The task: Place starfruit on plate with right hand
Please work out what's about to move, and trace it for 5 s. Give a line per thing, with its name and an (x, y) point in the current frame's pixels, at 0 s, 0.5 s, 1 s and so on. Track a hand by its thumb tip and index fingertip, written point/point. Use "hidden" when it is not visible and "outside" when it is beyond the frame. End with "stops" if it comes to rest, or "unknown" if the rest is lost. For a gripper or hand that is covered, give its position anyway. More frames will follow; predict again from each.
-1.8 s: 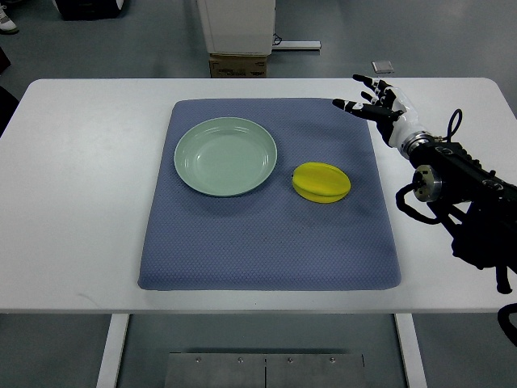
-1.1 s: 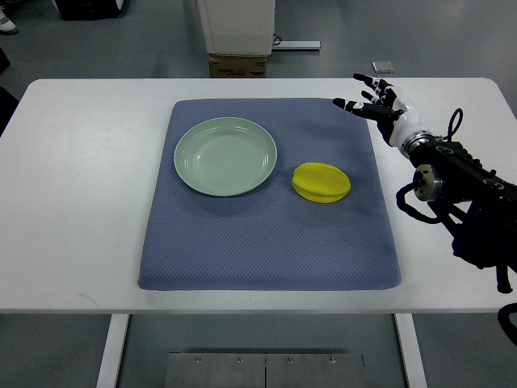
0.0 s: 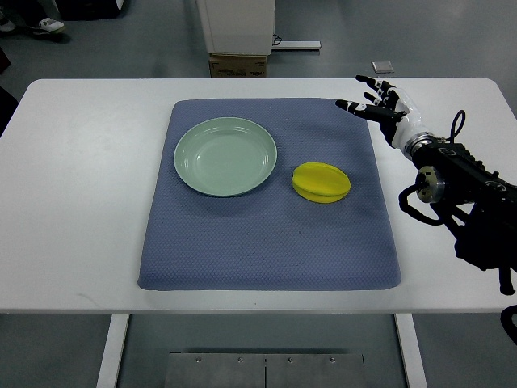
right robot hand: (336, 103)/(356, 77) (337, 106)/(358, 81) (337, 107)/(357, 82) (329, 109)/(347, 81) (317, 113)/(333, 80) (310, 131)/(314, 89) (298, 165)/(292, 119) (298, 186)/(285, 141) (302, 198)/(285, 155) (306, 201)/(289, 159) (307, 203)/(291, 163)

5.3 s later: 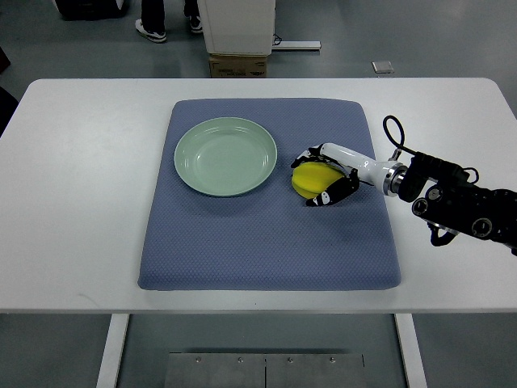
yellow starfruit: (320, 182) (324, 177) (308, 155) (292, 132) (276, 111) (241, 116) (245, 121) (244, 134) (244, 150) (255, 157) (255, 158)
right robot hand: (306, 203)/(292, 167) (305, 187)/(295, 161) (289, 165)/(280, 138) (273, 143)/(264, 115) (257, 121)/(249, 92) (222, 127)/(213, 98) (225, 132)/(216, 103) (225, 146)/(215, 117) (226, 161)/(216, 133) (235, 167)/(228, 141) (240, 170)/(232, 138)

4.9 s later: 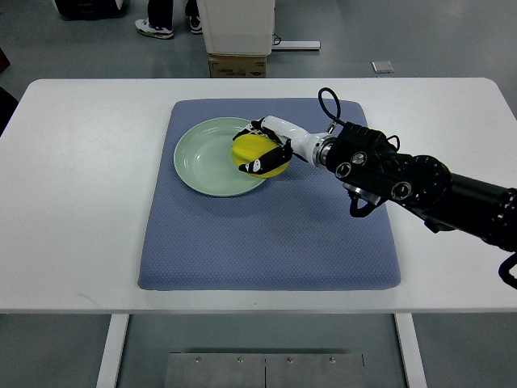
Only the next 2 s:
yellow starfruit: (260, 156) (242, 162) stops
right robot hand: (239, 167)/(233, 139) (239, 173)/(231, 132) (238, 155)/(232, 113) (258, 119)/(264, 81) (302, 88)/(321, 60)

